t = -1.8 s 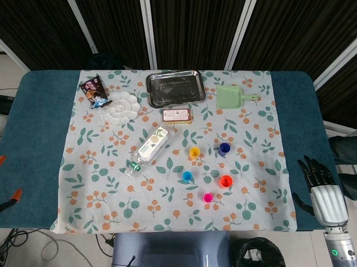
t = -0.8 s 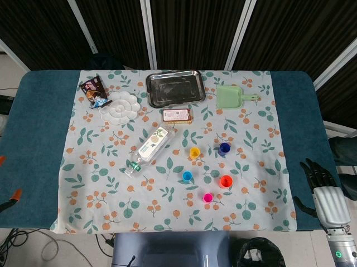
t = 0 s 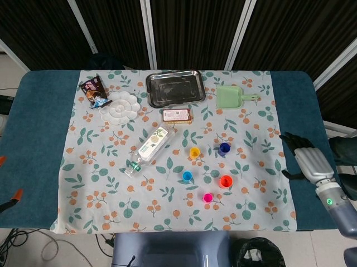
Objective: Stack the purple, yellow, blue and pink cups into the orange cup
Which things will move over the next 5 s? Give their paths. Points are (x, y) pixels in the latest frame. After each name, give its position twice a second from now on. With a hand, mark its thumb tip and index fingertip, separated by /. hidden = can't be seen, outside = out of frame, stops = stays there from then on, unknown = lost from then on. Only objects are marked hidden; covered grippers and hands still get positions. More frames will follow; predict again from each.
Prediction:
purple cup: (224, 149) (224, 149) (224, 149) (224, 149) (224, 149) (224, 149) (225, 150) (225, 147) (235, 161) (236, 174) (237, 184)
right five-fingered robot hand: (282, 171)/(279, 136) (250, 154)/(244, 126) (237, 157)/(231, 135) (228, 157)/(223, 138) (224, 155)/(220, 138) (224, 155)/(220, 140) (225, 155)/(223, 143) (225, 153)/(223, 141) (237, 166)/(233, 154) (239, 181)/(234, 168) (239, 192)/(233, 178)

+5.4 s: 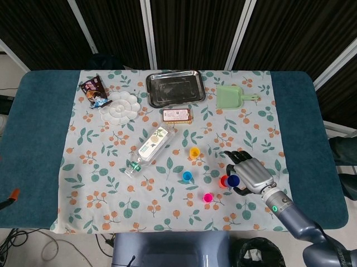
right five-fingered robot hand: (234, 189)/(229, 175) (232, 186)/(227, 173) (232, 188)/(222, 163) (234, 183)/(222, 153) (235, 173)/(225, 141) (216, 165)/(207, 138) (202, 161)/(194, 139) (199, 160)/(193, 141) (197, 160)/(192, 143) (196, 160)/(191, 145) (195, 159)/(192, 147)

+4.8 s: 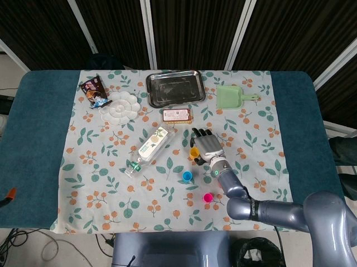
yellow cup: (194, 153) (194, 154) (196, 152) (223, 165) (234, 179) (233, 180) (228, 180) stops
right five-fingered robot hand: (195, 159)/(192, 146) (194, 159)/(192, 147) (198, 158)/(195, 146) (225, 172)/(220, 159) (235, 186)/(231, 173) (234, 187)/(230, 174) (230, 187)/(226, 174) (229, 186)/(225, 174) (230, 186)/(226, 174) (233, 186)/(221, 156) (215, 182)/(204, 157)

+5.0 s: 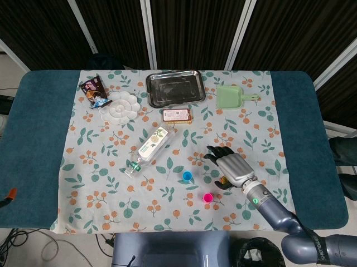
blue cup: (187, 176) (187, 176) (187, 176) (187, 176) (187, 176) (187, 176) (187, 176) (188, 176) (190, 175) (220, 175) (232, 180)
right five-fingered robot hand: (215, 182)/(204, 157) (200, 179)/(190, 158) (191, 180)/(181, 161) (193, 182)/(184, 164) (192, 183)/(184, 166) (191, 183)/(184, 170) (189, 183)/(184, 171) (189, 182)/(185, 171) (191, 180)/(187, 170) (222, 180)/(218, 169) (234, 185)/(230, 174)

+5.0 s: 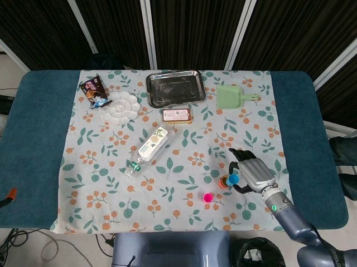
right five-fingered robot hand: (234, 185)/(230, 174) (234, 185)/(230, 173) (230, 187)/(227, 176) (231, 187)/(223, 162) (226, 201)/(215, 179) (218, 207)/(208, 189) (214, 207)/(205, 191) (213, 206)/(204, 192) (213, 205)/(205, 192) stops

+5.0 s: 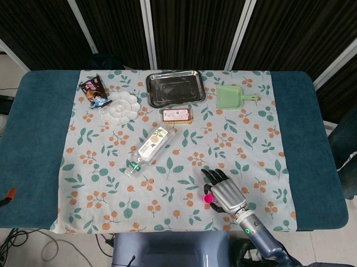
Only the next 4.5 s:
pink cup: (208, 199) (209, 196) (221, 184) (226, 179) (229, 180) stops
right five-fingered robot hand: (211, 204)/(206, 194) (213, 201)/(208, 191) (224, 189)/(220, 178) (225, 184)/(225, 172) (231, 185)/(228, 174) (233, 186)/(228, 172) (235, 185)/(227, 155) (254, 179)/(253, 146) (282, 189)/(288, 155) (289, 195)/(297, 162)

